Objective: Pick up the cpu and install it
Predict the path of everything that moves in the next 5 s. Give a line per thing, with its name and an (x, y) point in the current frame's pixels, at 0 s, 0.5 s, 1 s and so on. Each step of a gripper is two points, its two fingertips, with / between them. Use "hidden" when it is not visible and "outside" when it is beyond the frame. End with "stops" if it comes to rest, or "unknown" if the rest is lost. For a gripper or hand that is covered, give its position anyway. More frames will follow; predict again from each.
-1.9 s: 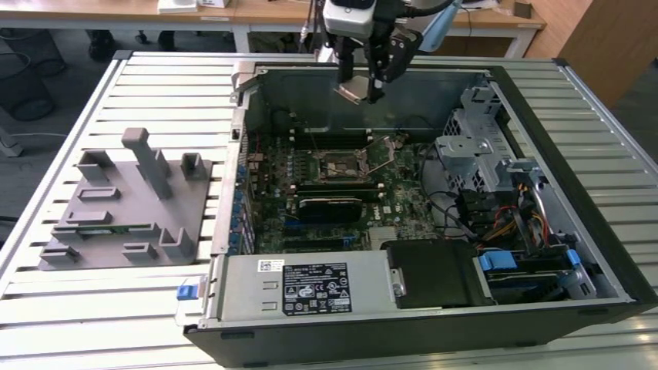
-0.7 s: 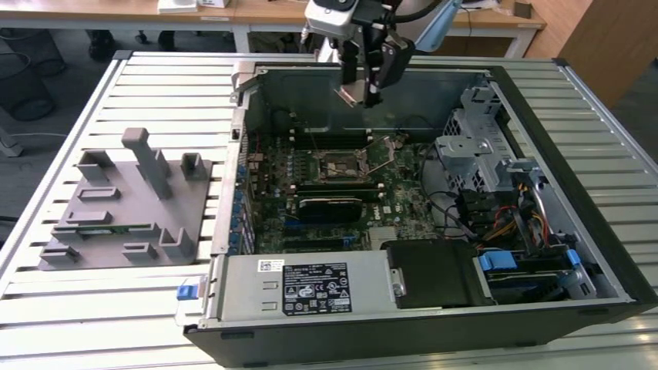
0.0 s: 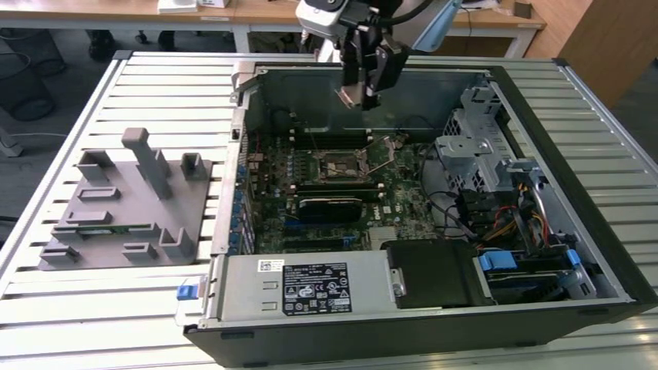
silver square CPU: (354, 95) (353, 95) (353, 96) (353, 96) (353, 99) (352, 103) (352, 106) (351, 111) (351, 115) (350, 119) (349, 123)
gripper: (366, 113)/(350, 94) (365, 115)/(352, 95) (364, 115)/(352, 95) (362, 114)/(352, 94) (361, 118)/(353, 97) (359, 122)/(353, 101) (359, 125)/(352, 105) (358, 129)/(352, 109) (357, 134)/(351, 114) (356, 136)/(350, 116) (355, 140)/(349, 120)

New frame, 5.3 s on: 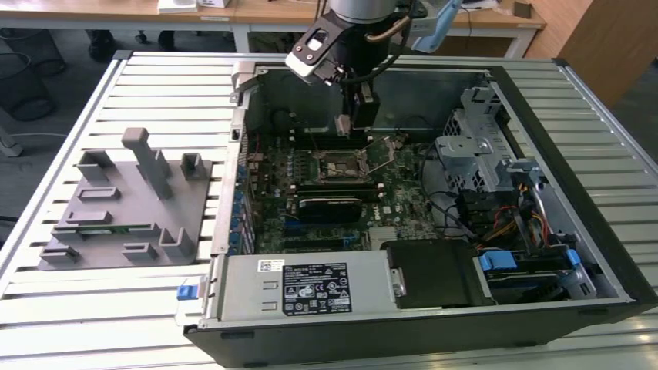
silver square CPU: (349, 125) (348, 128) (347, 131) (347, 135) (346, 137) (345, 139) (345, 141) (344, 143) (344, 146) stops
gripper: (354, 142)/(349, 122) (354, 145)/(348, 125) (353, 148)/(347, 128) (352, 151)/(347, 131) (351, 153)/(346, 134) (351, 155)/(346, 136) (350, 158)/(345, 138) (349, 161)/(345, 142) stops

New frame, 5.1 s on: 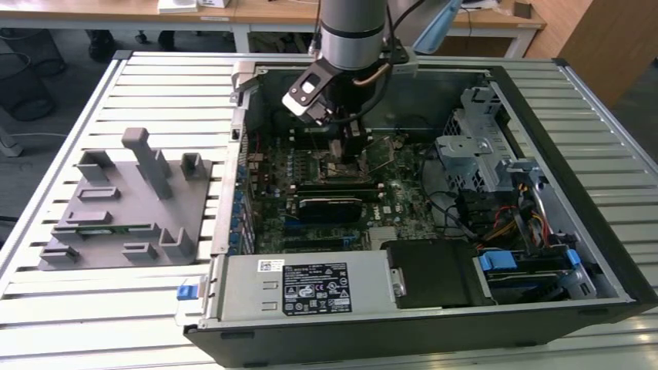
gripper: (346, 166)/(342, 146) (345, 167)/(341, 148) (345, 168)/(341, 149) (345, 171)/(341, 152) (344, 172)/(341, 153) (344, 174)/(340, 155) (344, 175)/(340, 156) (343, 176)/(340, 157) stops

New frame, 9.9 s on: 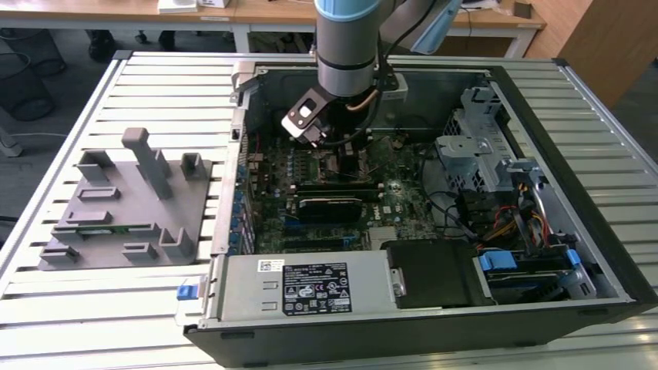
gripper: (342, 181)/(338, 159) (342, 180)/(338, 158) (342, 178)/(338, 156) (342, 176)/(339, 157) (341, 172)/(340, 163) (341, 169)/(340, 165) stops

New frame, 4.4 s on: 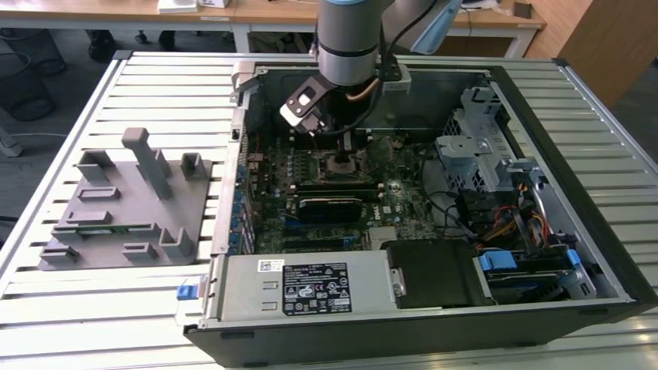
gripper: (340, 165)/(340, 165) (340, 164)/(340, 164) (341, 163)/(341, 163) (341, 162)/(341, 162) (341, 161)/(341, 160) (341, 158)/(341, 158) (342, 154)/(342, 154) (342, 149)/(342, 149) (342, 146)/(342, 146) (343, 148)/(343, 147) (343, 152)/(343, 151)

